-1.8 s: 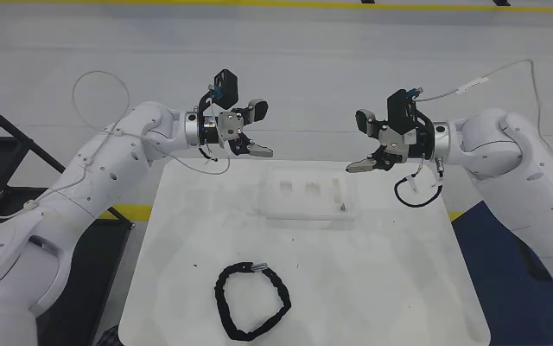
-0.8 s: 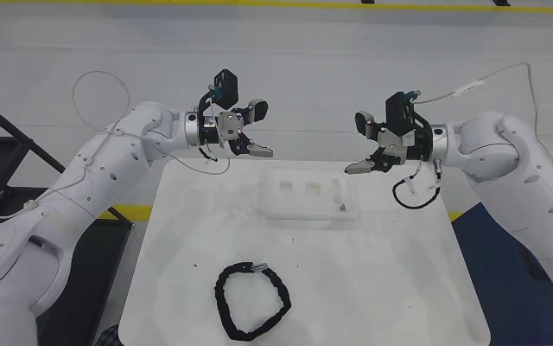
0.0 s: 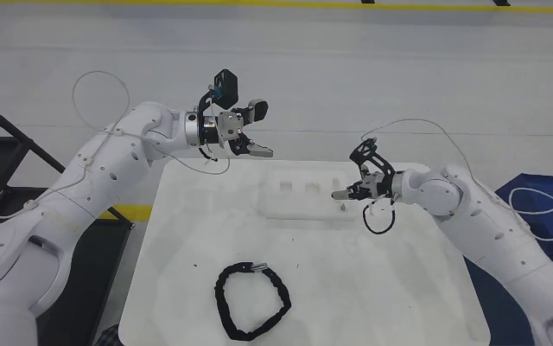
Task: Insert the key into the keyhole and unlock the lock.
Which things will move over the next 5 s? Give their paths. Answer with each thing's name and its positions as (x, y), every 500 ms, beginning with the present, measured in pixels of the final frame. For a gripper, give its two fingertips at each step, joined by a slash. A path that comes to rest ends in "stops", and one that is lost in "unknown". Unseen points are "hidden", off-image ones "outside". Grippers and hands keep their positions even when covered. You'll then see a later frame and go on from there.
small silver key: (343, 207) hidden hidden hidden hidden hidden hidden hidden (338, 197) (348, 193) (361, 187)
robot's right gripper: (331, 197)/(356, 173) (325, 207)/(354, 195) (322, 207)/(351, 196) (321, 217)/(352, 201) (320, 214)/(352, 198) (333, 210)/(347, 204) (334, 209)/(343, 205) (340, 208)/(341, 207) (337, 198)/(338, 198) (334, 202)/(334, 202) (362, 183)/(362, 184)

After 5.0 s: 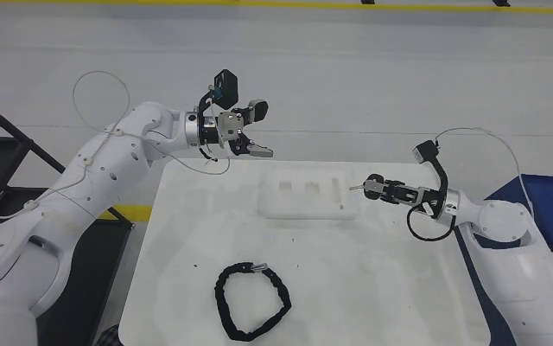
small silver key: (361, 187) (369, 184) (373, 183) (373, 183) (373, 183) (373, 183) (373, 183) (373, 183) (373, 183) (373, 183) (366, 191)
black chain lock: (251, 301) (251, 301) (251, 301) (251, 301) (251, 301) (251, 301) (251, 301) (251, 301) (251, 301) (254, 295) (266, 270)
robot's left gripper: (266, 105)/(272, 155) (266, 105)/(272, 155) (268, 123)/(272, 173) (270, 183)/(267, 232) (271, 215)/(263, 264) (265, 220)/(255, 268) (261, 226)/(258, 273) (260, 245)/(254, 296) (260, 252)/(258, 282) (264, 253)/(264, 255) (280, 242)/(280, 243)
robot's right gripper: (362, 183)/(362, 184) (375, 179)/(375, 179) (375, 179)/(375, 179) (375, 179)/(375, 179) (375, 179)/(375, 179) (375, 179)/(375, 179) (375, 179)/(375, 179) (375, 179)/(375, 179) (375, 179)/(375, 179) (375, 179)/(375, 179) (365, 191)/(365, 191)

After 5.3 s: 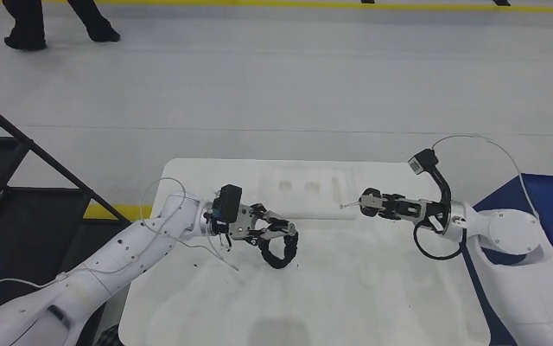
small silver key: (354, 204) (357, 194) (350, 200) (347, 202) (340, 211) (340, 210) (340, 207) (339, 208) stops
black chain lock: (279, 245) (287, 249) (294, 233) (303, 240) (313, 231) (315, 223) (316, 231) stops
robot's left gripper: (289, 226)/(288, 228) (297, 219)/(297, 221) (302, 220)/(302, 222) (311, 216)/(311, 218) (323, 209)/(323, 211) (324, 204)/(325, 206) stops
robot's right gripper: (358, 200)/(358, 200) (358, 190)/(358, 190) (351, 195)/(351, 196) (347, 197)/(347, 197) (338, 207)/(339, 207) (338, 205)/(338, 205) (340, 204)/(340, 203) (338, 205)/(339, 204) (338, 205)/(339, 205) (333, 205)/(334, 205) (331, 206)/(332, 206)

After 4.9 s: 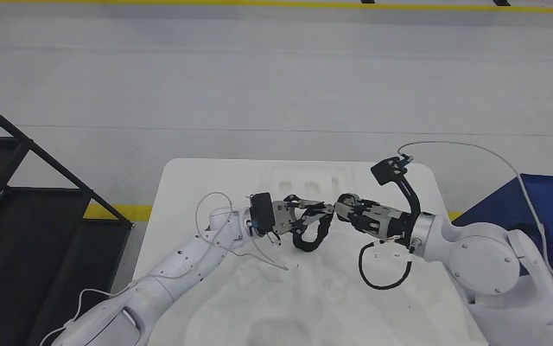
small silver key: (335, 208) (334, 208) (333, 206) (333, 203) (337, 200) (342, 202) (340, 198) (339, 201) (340, 207) (341, 216) (337, 220)
black chain lock: (313, 229) (311, 229) (311, 231) (310, 229) (308, 229) (309, 227) (308, 227) (311, 230) (312, 235) (311, 242) (307, 243)
robot's left gripper: (325, 205)/(325, 207) (326, 207)/(326, 209) (324, 206)/(324, 208) (321, 203)/(321, 205) (319, 201)/(319, 202) (322, 201)/(323, 203) (321, 199)/(321, 201) (326, 204)/(326, 205) (327, 211)/(327, 213) (327, 218)/(327, 219) (321, 220)/(321, 222)
robot's right gripper: (332, 206)/(333, 205) (329, 207)/(330, 207) (324, 208)/(334, 204) (324, 210)/(346, 194) (333, 246)/(354, 196) (332, 247)/(353, 192) (323, 250)/(345, 187) (320, 257)/(338, 195) (330, 254)/(345, 190) (346, 252)/(350, 184) (342, 248)/(343, 195)

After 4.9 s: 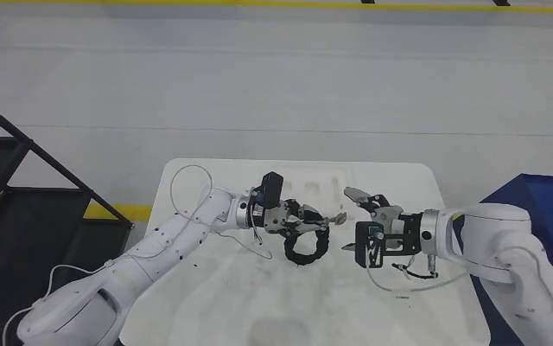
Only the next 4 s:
small silver key: (338, 219) (335, 224) (337, 226) (338, 224) (340, 224) (354, 287) stops
black chain lock: (307, 243) (306, 245) (308, 247) (309, 247) (311, 249) (319, 272) stops
robot's left gripper: (322, 219)/(322, 221) (320, 223)/(320, 225) (323, 228)/(323, 230) (326, 229)/(326, 231) (328, 232)/(328, 234) (328, 232)/(327, 233) (323, 242)/(323, 243) (325, 258)/(325, 258) (323, 232)/(318, 258)
robot's right gripper: (344, 252)/(345, 190) (336, 235)/(337, 210) (333, 226)/(333, 224) (333, 223)/(333, 221) (337, 221)/(337, 220) (336, 226)/(337, 226) (348, 239)/(348, 239) (360, 262)/(361, 258) (365, 267)/(370, 222)

